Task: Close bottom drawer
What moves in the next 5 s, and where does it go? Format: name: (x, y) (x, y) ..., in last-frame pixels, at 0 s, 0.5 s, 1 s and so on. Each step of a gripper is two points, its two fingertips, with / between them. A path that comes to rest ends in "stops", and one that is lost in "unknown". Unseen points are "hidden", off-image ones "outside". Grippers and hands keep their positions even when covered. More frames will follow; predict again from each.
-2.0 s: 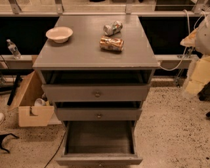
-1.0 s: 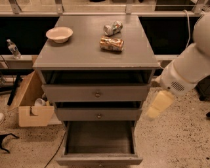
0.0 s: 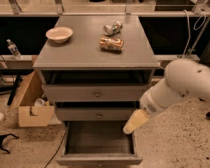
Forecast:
robot gripper with yellow fingers: (126, 132)/(139, 103) (120, 146)/(131, 120) (116, 153)/(127, 129) (115, 158)/(124, 134) (114, 161)/(122, 138) (114, 165)/(119, 142) (114, 167)/(117, 147) (115, 167)/(117, 156) (119, 165)/(118, 163) stops

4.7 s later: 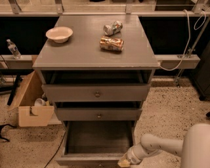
gray wooden drawer with knob: (99, 142) (99, 142) (99, 142) (99, 141) (99, 139) (99, 136) (100, 134) (100, 133) (100, 129) (100, 126) (100, 124)
robot gripper with yellow fingers: (119, 165)/(118, 163) (119, 167)/(119, 165) (120, 167)/(119, 166) (120, 166)/(119, 164) (118, 162)/(118, 160) (117, 157)/(117, 156) (115, 154)/(115, 152) (115, 152)/(115, 150) (115, 147)/(114, 145) (114, 142)/(114, 140) (113, 138)/(113, 137)

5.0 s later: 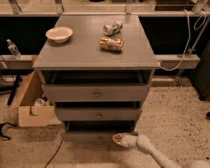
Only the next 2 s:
gray wooden drawer with knob: (100, 124) (100, 122) (100, 120) (100, 119) (100, 118)
robot gripper with yellow fingers: (113, 138)/(113, 137) (110, 136)/(110, 135) (108, 135)/(108, 133) (108, 133)/(108, 131) (108, 132)/(108, 130)

